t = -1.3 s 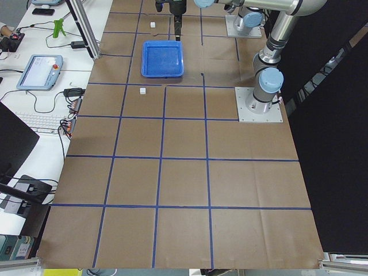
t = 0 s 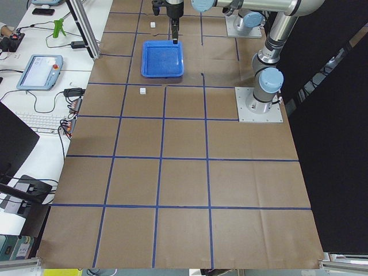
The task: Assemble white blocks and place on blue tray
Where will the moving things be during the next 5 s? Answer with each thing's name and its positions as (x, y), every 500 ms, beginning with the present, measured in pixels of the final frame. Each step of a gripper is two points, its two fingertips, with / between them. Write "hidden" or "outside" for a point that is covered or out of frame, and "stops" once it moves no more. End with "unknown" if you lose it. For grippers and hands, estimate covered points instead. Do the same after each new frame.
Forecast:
small white block: (143, 91) (143, 91) (143, 91) (143, 89) (142, 83) (142, 77) (148, 69) (158, 61) (164, 59) (166, 61) (166, 61)
right gripper: (175, 44)/(175, 39) (163, 63)/(163, 58) (150, 83)/(151, 77) (141, 94)/(142, 88) (140, 87)/(143, 82) (140, 79)/(143, 76) (146, 70)/(150, 68) (156, 60)/(161, 60) (161, 58)/(168, 58) (163, 57)/(172, 57) (167, 46)/(180, 46)

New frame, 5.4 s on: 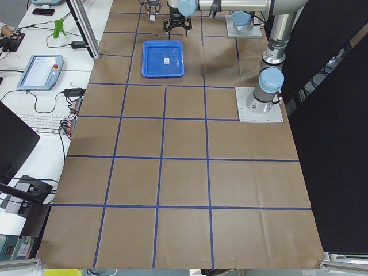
small white block: (152, 18) (159, 22) (163, 29) (164, 44) (164, 51) (165, 54) (166, 57) stops
right gripper: (169, 37)/(186, 37) (175, 38)/(185, 32) (178, 39)/(183, 30) (178, 40)/(180, 33) stops
left gripper: (149, 17)/(155, 17) (156, 20)/(162, 20) (161, 28)/(167, 28) (161, 43)/(167, 43) (162, 50)/(168, 50) (162, 53)/(169, 53) (163, 56)/(170, 56) stops

